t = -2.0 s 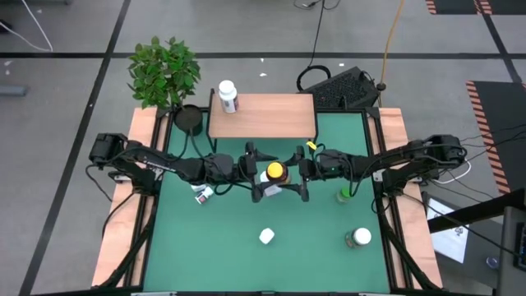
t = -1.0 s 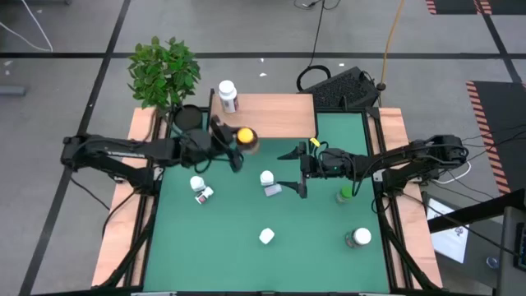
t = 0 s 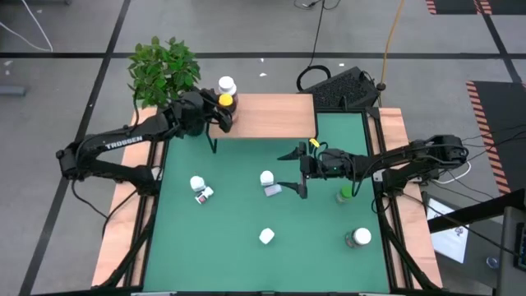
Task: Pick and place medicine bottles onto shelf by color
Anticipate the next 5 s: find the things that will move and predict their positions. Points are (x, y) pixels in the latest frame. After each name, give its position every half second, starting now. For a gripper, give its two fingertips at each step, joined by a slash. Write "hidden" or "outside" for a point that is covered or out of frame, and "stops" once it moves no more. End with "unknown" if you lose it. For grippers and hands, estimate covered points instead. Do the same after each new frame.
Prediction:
robot's left gripper: (224, 96)/(233, 104) (223, 94)/(233, 102) (218, 94)/(232, 106) (213, 117)/(224, 129) (222, 147)/(229, 158) (235, 166)/(240, 177) (257, 184)/(261, 197) (269, 190)/(270, 204) (272, 194)/(273, 208) (271, 200)/(271, 215) (270, 202)/(270, 217)
robot's right gripper: (277, 181)/(278, 159) (277, 181)/(278, 159) (277, 180)/(278, 157) (276, 177)/(279, 155) (292, 171)/(300, 151) (305, 170)/(314, 153) (345, 179)/(359, 163) (363, 203)/(371, 184) (364, 213)/(372, 193) (378, 248)/(386, 227) (368, 254)/(378, 234)

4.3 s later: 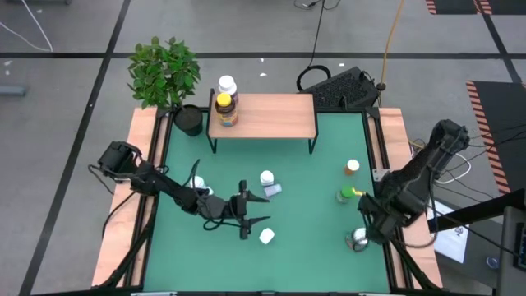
clear bottle with white cap: (358, 238) (357, 238) (357, 238) (351, 236) (321, 225) (308, 210) (303, 204) (299, 194) (294, 191) stops
robot's left gripper: (270, 202)/(271, 217) (272, 197)/(273, 212) (269, 202)/(270, 217) (269, 202)/(270, 217) (272, 197)/(273, 212) (276, 197)/(279, 212) (282, 188)/(284, 203) (290, 174)/(289, 193) (300, 180)/(298, 201) (302, 177)/(303, 194) (302, 178)/(303, 193)
robot's right gripper: (373, 232)/(382, 212) (379, 261)/(388, 241) (357, 247)/(366, 227) (351, 245)/(355, 231) (318, 235)/(320, 219) (307, 215)/(305, 198) (301, 214)/(298, 197) (296, 201)/(295, 184) (290, 199)/(289, 182) stops

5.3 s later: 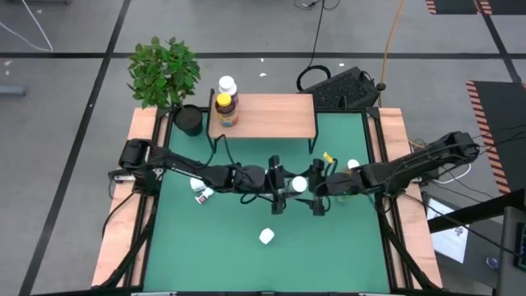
clear bottle with white cap: (294, 187) (293, 185) (293, 182) (293, 184) (293, 182) (294, 180) (294, 181) (279, 172) (260, 160) (233, 144) (227, 128)
robot's left gripper: (300, 177)/(302, 191) (299, 173)/(302, 188) (301, 170)/(304, 185) (300, 171)/(303, 186) (299, 171)/(302, 188) (300, 168)/(304, 184) (301, 172)/(302, 189) (297, 167)/(299, 181) (266, 148)/(273, 160) (233, 131)/(242, 141) (225, 115)/(234, 123)
robot's right gripper: (295, 197)/(296, 177) (306, 200)/(304, 179) (301, 196)/(301, 174) (294, 194)/(294, 179) (297, 194)/(297, 179) (298, 190)/(298, 175) (298, 191)/(298, 177) (297, 187)/(299, 170) (297, 179)/(303, 161) stops

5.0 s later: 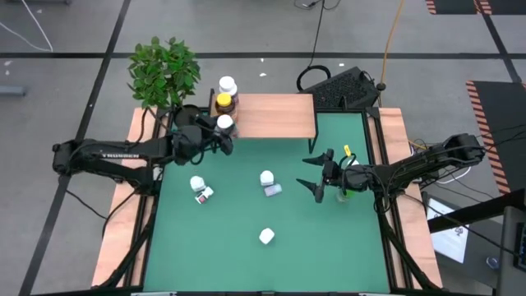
clear bottle with white cap: (227, 128) (224, 122) (226, 124) (228, 131) (230, 154) (234, 151) (234, 149) stops
robot's left gripper: (225, 115)/(234, 123) (222, 109)/(232, 116) (222, 108)/(233, 116) (228, 116)/(237, 127) (220, 115)/(231, 125) (224, 130)/(233, 141) (230, 158)/(238, 169) (228, 158)/(238, 165) (229, 154)/(240, 159) (230, 151)/(241, 155) (228, 147)/(244, 154)
robot's right gripper: (297, 178)/(302, 160) (297, 178)/(302, 161) (297, 178)/(302, 160) (297, 179)/(303, 161) (296, 178)/(302, 160) (295, 183)/(299, 164) (283, 195)/(286, 175) (276, 196)/(279, 176) stops

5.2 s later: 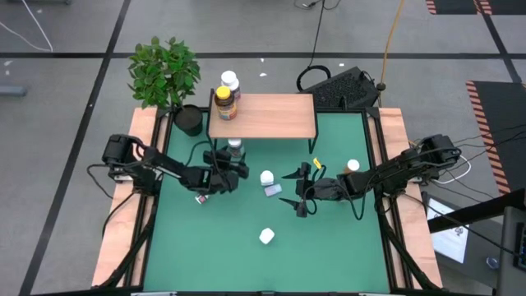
clear bottle with white cap: (235, 146) (235, 146) (236, 145) (236, 144) (237, 145) (240, 154) (243, 163) (245, 170) (248, 173) (252, 178) (252, 177)
robot's left gripper: (228, 146)/(245, 153) (227, 141)/(245, 146) (226, 134)/(244, 141) (227, 134)/(243, 139) (229, 137)/(244, 142) (236, 148)/(249, 155) (240, 159)/(252, 167) (242, 162)/(254, 173) (245, 166)/(257, 181) (248, 172)/(257, 188) (248, 163)/(257, 181)

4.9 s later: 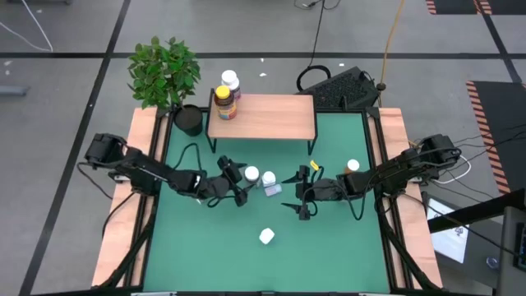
clear bottle with white cap: (252, 178) (252, 176) (241, 163) (230, 141) (223, 124) stops
robot's left gripper: (247, 164)/(257, 182) (251, 163)/(257, 178) (246, 159)/(251, 170) (225, 128)/(234, 138) (216, 110)/(227, 118) (220, 111)/(230, 119) (220, 107)/(233, 117) (216, 104)/(230, 116) (217, 119)/(226, 131) (250, 171)/(252, 184) (261, 169)/(263, 183)
robot's right gripper: (281, 202)/(282, 183) (281, 203)/(281, 184) (281, 203)/(282, 184) (281, 203)/(281, 183) (283, 203)/(283, 184) (282, 202)/(283, 182) (282, 202)/(283, 182) (282, 202)/(283, 182) (290, 209)/(288, 188) (325, 210)/(322, 190) (353, 212)/(355, 194)

